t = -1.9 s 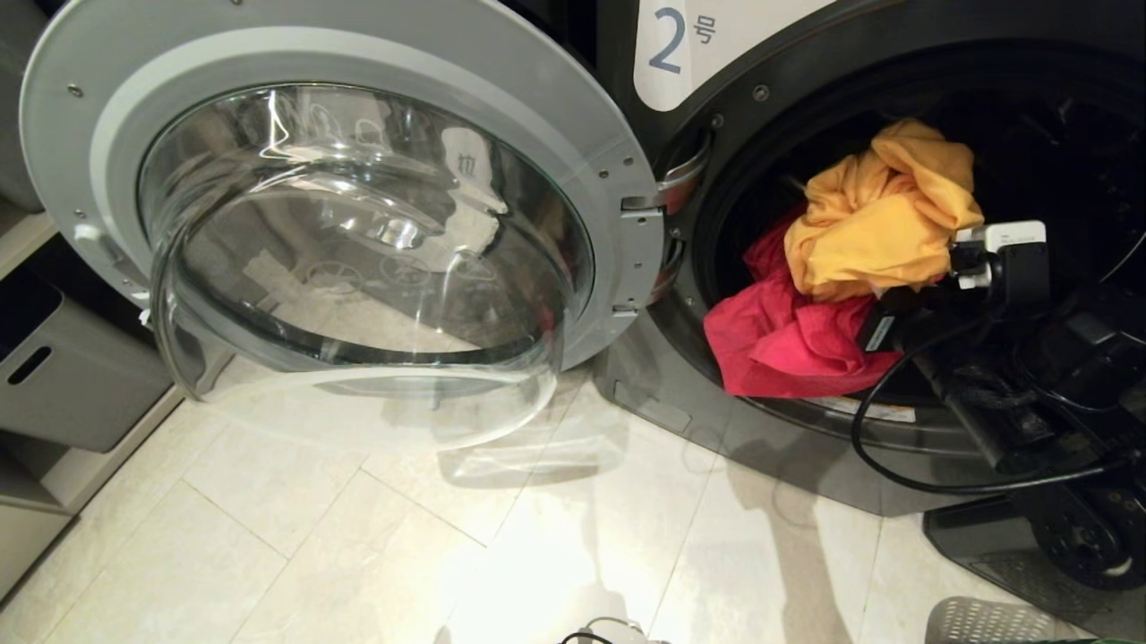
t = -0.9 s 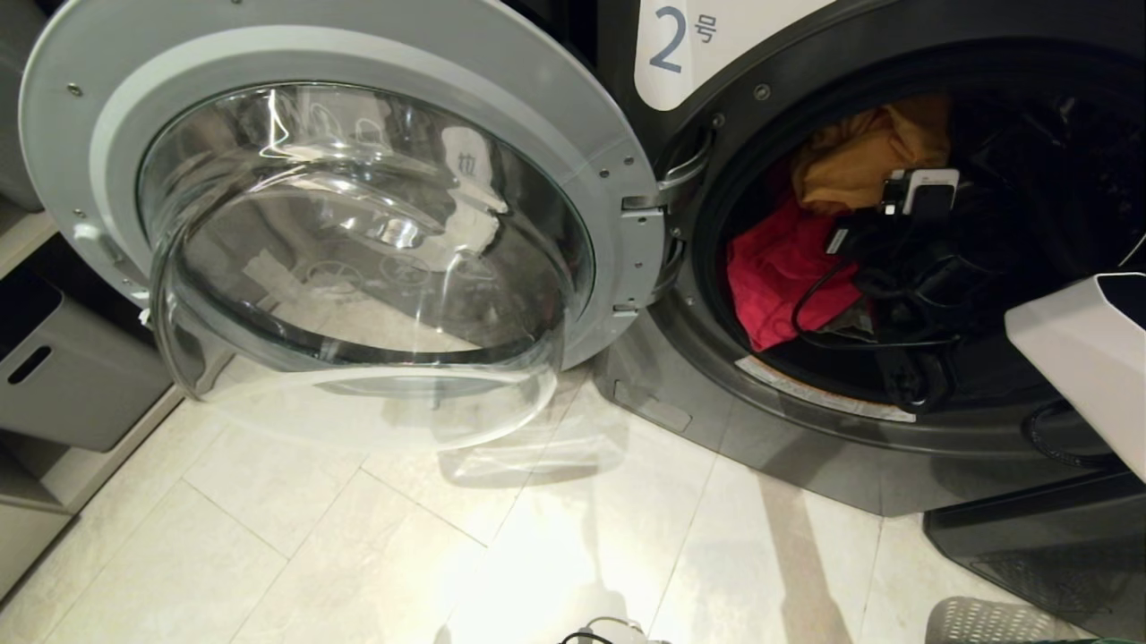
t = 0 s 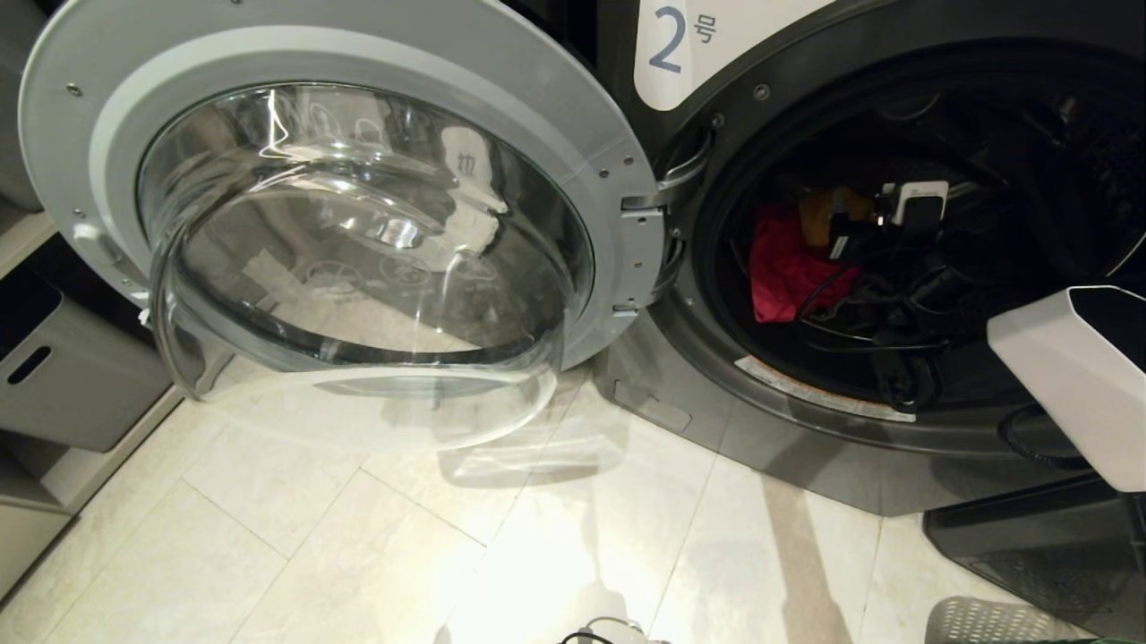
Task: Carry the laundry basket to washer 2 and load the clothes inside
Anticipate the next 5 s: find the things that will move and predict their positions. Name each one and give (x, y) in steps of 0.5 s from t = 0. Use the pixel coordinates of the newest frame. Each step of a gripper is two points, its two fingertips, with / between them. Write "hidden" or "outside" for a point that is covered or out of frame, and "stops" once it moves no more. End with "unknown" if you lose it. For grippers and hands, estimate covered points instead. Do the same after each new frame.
robot's right gripper: (845, 189)/(910, 189) (839, 268)/(920, 259) (898, 410)/(1002, 389) (1005, 477)/(1055, 467) outside outside outside outside stops

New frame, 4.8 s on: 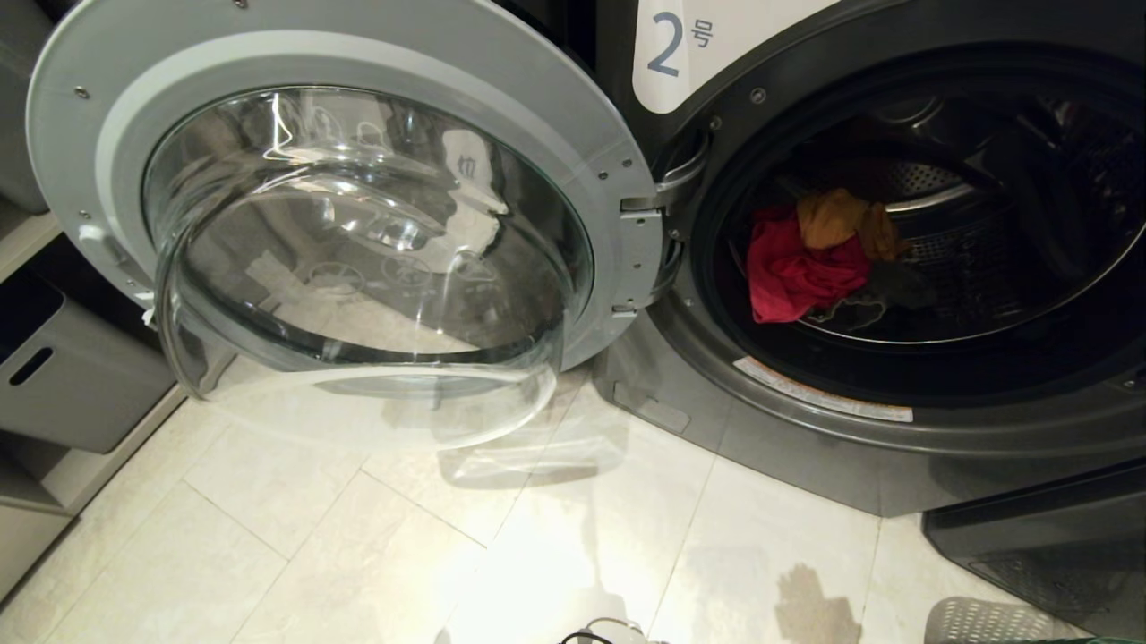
yellow garment: (847, 222) (830, 247) (814, 280) (798, 313) (782, 347) (774, 350) (667, 335) (655, 333) (653, 325) (650, 316) (650, 315)
red garment: (804, 267) (789, 287) (775, 316) (762, 346) (748, 376) (740, 377) (636, 368) (624, 367) (624, 357) (623, 344) (623, 343)
round washer door: (346, 213) (374, 228) (399, 264) (424, 301) (449, 338) (443, 345) (297, 383) (279, 387) (293, 369) (310, 347) (312, 345)

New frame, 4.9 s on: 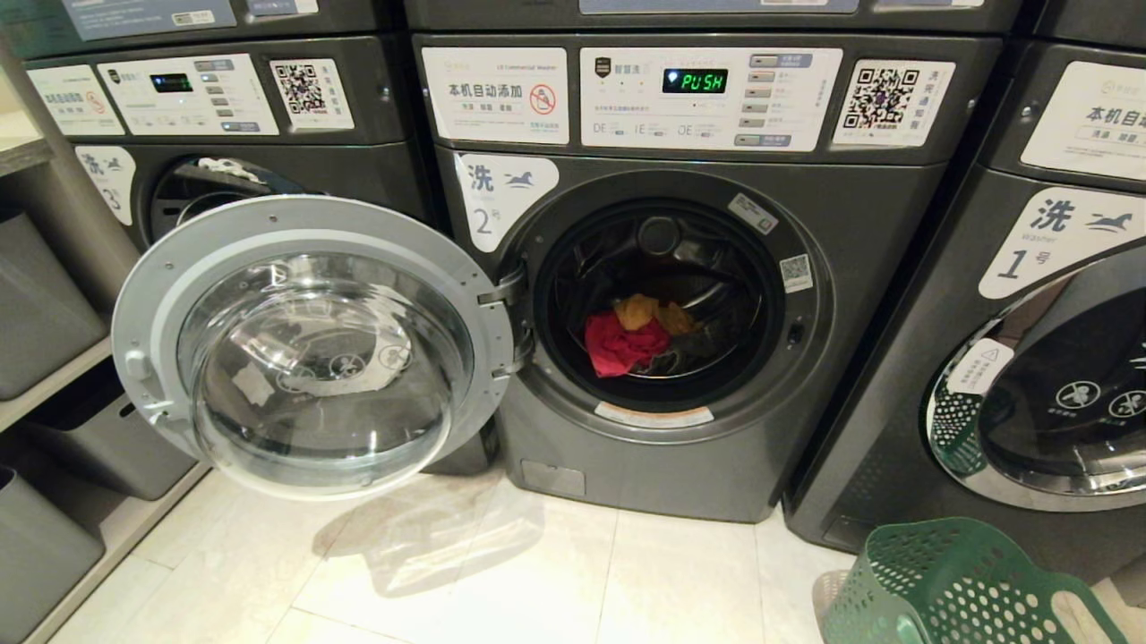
round washer door: (312, 345) (312, 345) (312, 345) (312, 345) (309, 351) (301, 365) (294, 379) (330, 427) (440, 441) (540, 443) (612, 409)
robot's left gripper: outside (5, 155)/(10, 154) (69, 167)/(73, 166) (130, 210)/(132, 210) (161, 252)/(163, 251) (176, 264)/(178, 263) (171, 268)/(173, 266) (193, 298)/(195, 295) (270, 333)/(272, 330) (448, 338)/(450, 337) (557, 291)/(559, 289)

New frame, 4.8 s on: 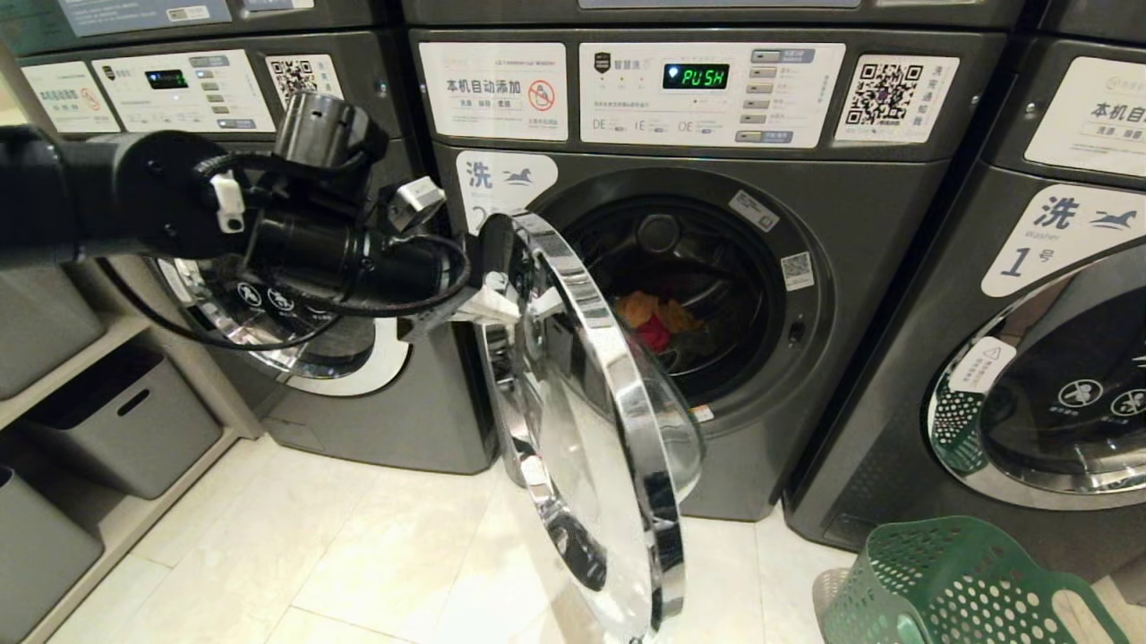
round washer door: (587, 429) (646, 379) (663, 344) (668, 336) (667, 329) (667, 322) (666, 317) (666, 311) stops
robot's left gripper: (517, 315)/(519, 314) (586, 271)/(589, 269) (528, 176)/(531, 174) (456, 114)/(459, 111) (443, 108)/(446, 106) (446, 118)/(449, 116) (447, 121)/(450, 119) (442, 118)/(445, 115) (416, 113)/(419, 110) (354, 115)/(357, 113) (332, 129)/(335, 127)
robot's right gripper: outside outside (974, 446)/(977, 446) (816, 450)/(818, 451) (781, 419)/(783, 419) (789, 388)/(792, 388) (794, 370)/(796, 371) (790, 352)/(792, 352) (780, 345)/(782, 345) (776, 348)/(778, 348) (801, 347)/(803, 347)

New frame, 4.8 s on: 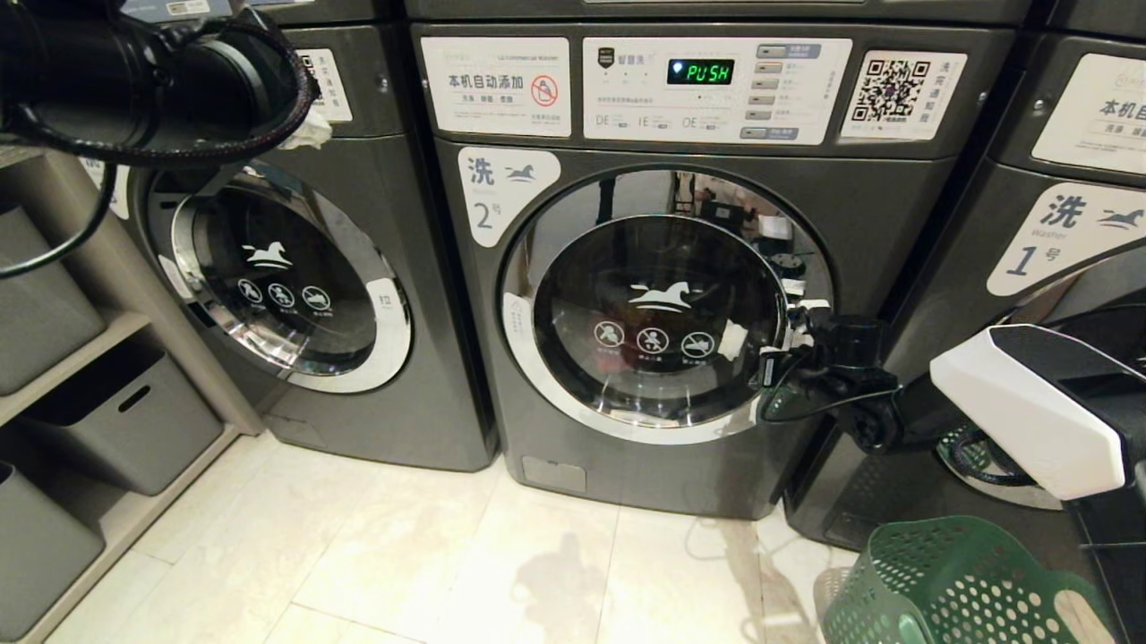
robot's left gripper: (333, 129)/(336, 126) (333, 130)/(336, 127) (335, 130)/(338, 128) (332, 130)/(335, 127) (334, 130)/(337, 128) (337, 135)/(340, 133) (325, 134)/(328, 132) (81, 253)/(85, 250) outside outside outside
robot's right gripper: (788, 344)/(790, 344) (810, 352)/(812, 352) (823, 357)/(826, 357) (825, 355)/(827, 355) (816, 343)/(818, 343) (801, 335)/(803, 335) (805, 368)/(807, 368) (873, 403)/(876, 402) (1025, 484)/(1029, 484) (1106, 534)/(1111, 533) outside

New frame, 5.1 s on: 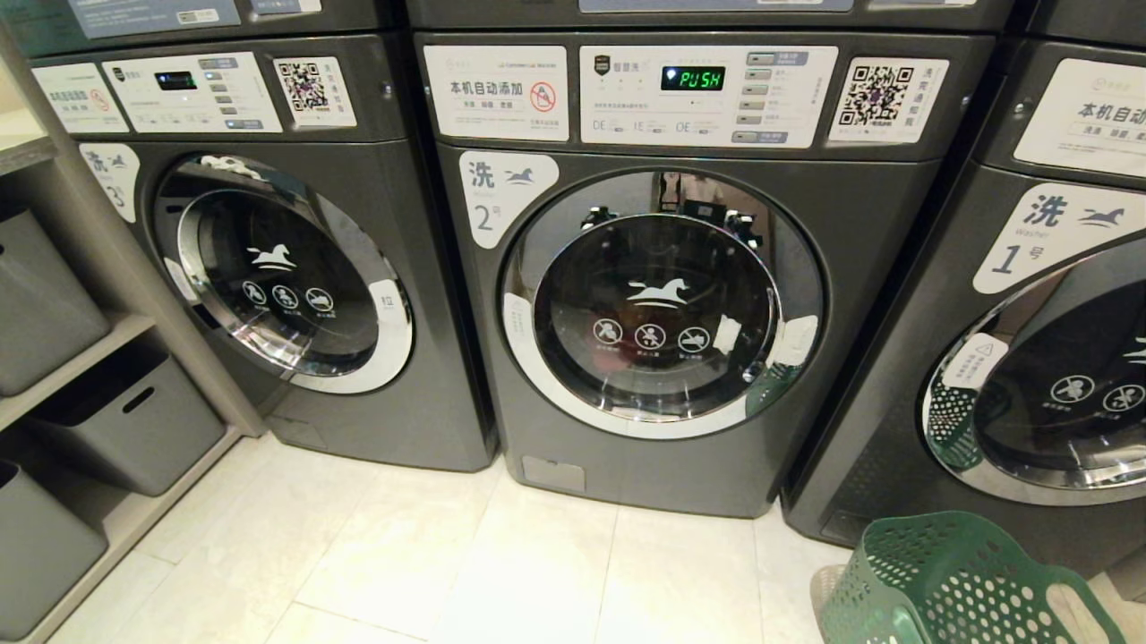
red garment: (623, 343) (623, 343) (623, 343) (623, 343) (623, 347) (623, 359) (623, 377) (623, 394) (583, 408) (509, 419) (434, 430)
round washer door: (664, 299) (664, 299) (664, 299) (664, 299) (663, 305) (661, 324) (658, 351) (655, 379) (608, 399) (522, 413) (436, 427)

